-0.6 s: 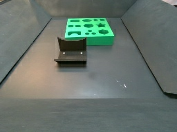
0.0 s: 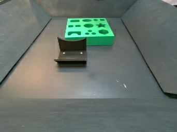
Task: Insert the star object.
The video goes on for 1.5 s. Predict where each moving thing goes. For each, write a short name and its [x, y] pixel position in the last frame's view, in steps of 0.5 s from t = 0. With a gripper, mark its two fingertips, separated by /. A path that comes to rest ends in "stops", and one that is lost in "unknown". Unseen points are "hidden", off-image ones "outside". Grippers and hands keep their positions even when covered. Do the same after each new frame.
brown star-shaped peg: hidden [99, 4] [100, 12] [101, 15]
robot gripper: outside [95, 1]/[105, 1] [96, 10]/[106, 10] [97, 14]/[106, 14]

